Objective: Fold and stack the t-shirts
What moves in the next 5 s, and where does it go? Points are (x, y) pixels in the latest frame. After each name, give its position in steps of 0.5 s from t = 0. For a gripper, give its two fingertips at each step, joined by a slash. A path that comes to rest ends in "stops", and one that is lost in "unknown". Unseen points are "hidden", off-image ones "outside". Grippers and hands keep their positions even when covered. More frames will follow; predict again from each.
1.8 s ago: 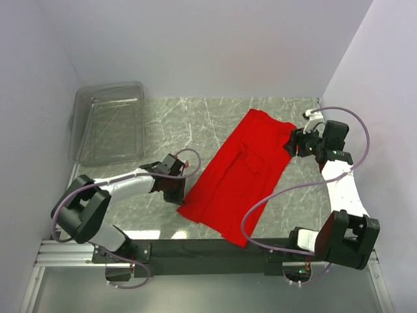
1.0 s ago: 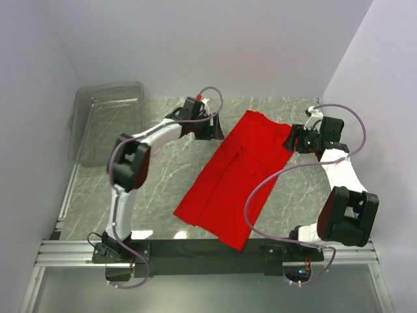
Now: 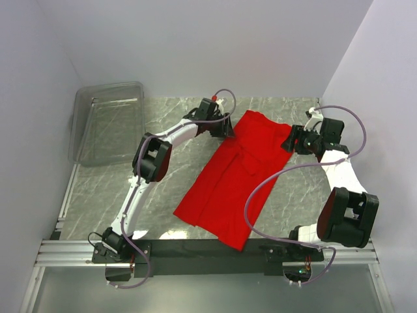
red t-shirt: (235, 179) (231, 174) (226, 167) (216, 161) stops
robot's left gripper: (227, 137)/(235, 137) (230, 138)/(230, 138) (211, 129)/(211, 129) (190, 129)/(193, 128) (175, 117)/(191, 117) (170, 190)/(183, 187) (171, 210)/(184, 205) (174, 217)/(183, 213) (178, 211)/(178, 211) stops
robot's right gripper: (282, 145)/(293, 146) (282, 145)/(293, 146) (283, 145)/(295, 146) (282, 146)/(293, 145) (258, 185)/(258, 169) (250, 222)/(243, 208) (246, 222)/(238, 209) (243, 226)/(236, 212) (239, 226)/(232, 213) (235, 226)/(229, 214) (230, 220)/(228, 213)

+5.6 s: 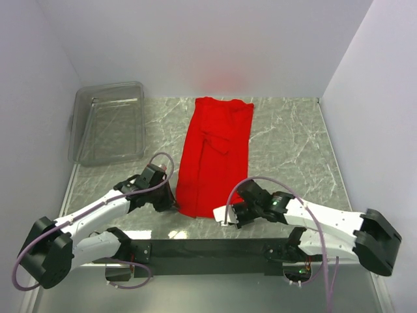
red t-shirt: (215, 159) (216, 153) (217, 147) (217, 145) stops
robot's left gripper: (179, 207)/(179, 207) (185, 189)/(185, 189) (190, 160)/(190, 160) (191, 150)/(191, 150) (191, 145)/(191, 145) (192, 142)/(192, 142) (186, 135)/(197, 129) (173, 147)/(184, 144) (177, 156)/(187, 154) (183, 159)/(186, 158) (182, 166)/(182, 166)
robot's right gripper: (231, 218)/(231, 218) (234, 199)/(234, 199) (235, 181)/(235, 181) (235, 164)/(235, 164) (236, 154)/(236, 154) (237, 153)/(237, 153) (237, 146)/(245, 136) (241, 157)/(248, 148) (249, 157)/(257, 155) (248, 152)/(257, 150) (249, 152)/(257, 151)

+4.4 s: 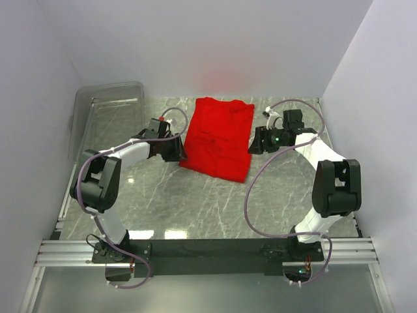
robot's left gripper: (181, 160)/(187, 158) (183, 163)/(183, 163) (182, 172)/(183, 172) (170, 160)/(181, 158) (168, 164)/(180, 162) (168, 165)/(179, 162) (168, 165)/(179, 162) (173, 156)/(184, 154) (184, 142)/(192, 140) (187, 144)/(191, 144) (189, 145)/(189, 145)
robot's right gripper: (248, 152)/(257, 150) (248, 152)/(257, 151) (249, 152)/(258, 150) (246, 152)/(255, 153) (244, 154)/(252, 155) (246, 157)/(247, 157) (242, 150)/(242, 150) stops

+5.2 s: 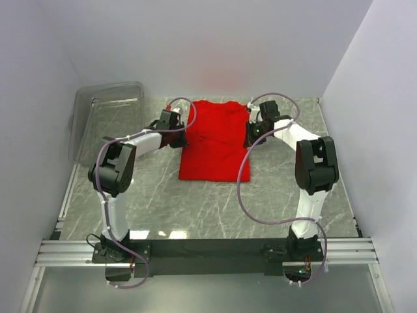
robot's left gripper: (188, 144)/(188, 144) (188, 138)/(188, 138) (187, 138)/(187, 138) (183, 136)/(190, 135) (172, 133)/(184, 133) (179, 174)/(187, 172) (183, 173)/(187, 171) (172, 164)/(181, 163) (171, 171)/(182, 167) (177, 175)/(187, 170) (183, 173)/(188, 170)
robot's right gripper: (244, 146)/(244, 146) (243, 143)/(243, 143) (244, 140)/(244, 140) (244, 139)/(249, 138) (247, 155)/(249, 149) (238, 171)/(238, 170) (240, 172)/(241, 172) (242, 167)/(243, 163) (244, 184)/(244, 176) (240, 182)/(240, 173) (240, 180)/(240, 176)

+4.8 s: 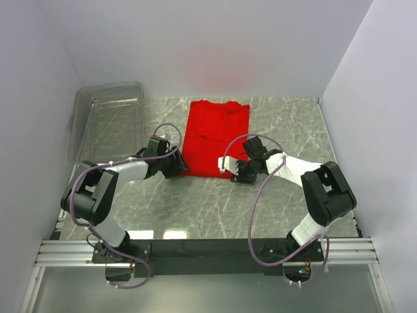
red t-shirt: (216, 140) (216, 141) (218, 153) (220, 165) (219, 167) (219, 162) (218, 159) (218, 156) (218, 153) stops
robot's left gripper: (180, 173)/(189, 169) (184, 172)/(184, 172) (183, 178)/(183, 178) (183, 194)/(183, 194) (186, 183)/(186, 183) (190, 155)/(190, 155) (195, 139)/(195, 139) (198, 134)/(198, 134) (201, 129)/(201, 129) (194, 121)/(204, 115) (190, 127)/(200, 124)
robot's right gripper: (240, 182)/(240, 174) (240, 178)/(240, 178) (241, 185)/(241, 185) (249, 205)/(249, 205) (247, 192)/(247, 192) (248, 169)/(248, 169) (247, 150)/(247, 150) (247, 146)/(247, 146) (247, 143)/(247, 143) (252, 135)/(256, 132) (245, 139)/(246, 138)

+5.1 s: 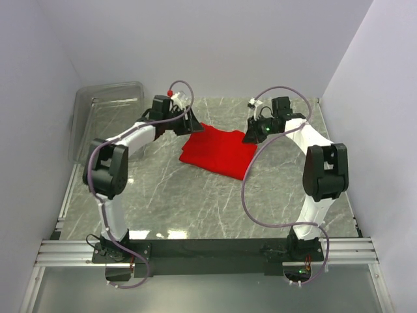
robot's left gripper: (195, 132)/(204, 130) (204, 134)/(212, 130) (196, 128)/(205, 124) (189, 122)/(199, 118) (196, 148)/(205, 145) (198, 159)/(207, 155) (188, 143)/(199, 141) (180, 146)/(193, 144) (185, 147)/(196, 145) (190, 148)/(190, 148) (183, 158)/(189, 157)
robot's right gripper: (243, 142)/(243, 141) (247, 147)/(247, 147) (255, 141)/(255, 141) (257, 130)/(258, 130) (236, 163)/(237, 162) (237, 172)/(237, 172) (243, 162)/(243, 162) (251, 152)/(252, 151) (254, 149)/(255, 148) (255, 150)/(257, 149) (250, 159)/(258, 158)

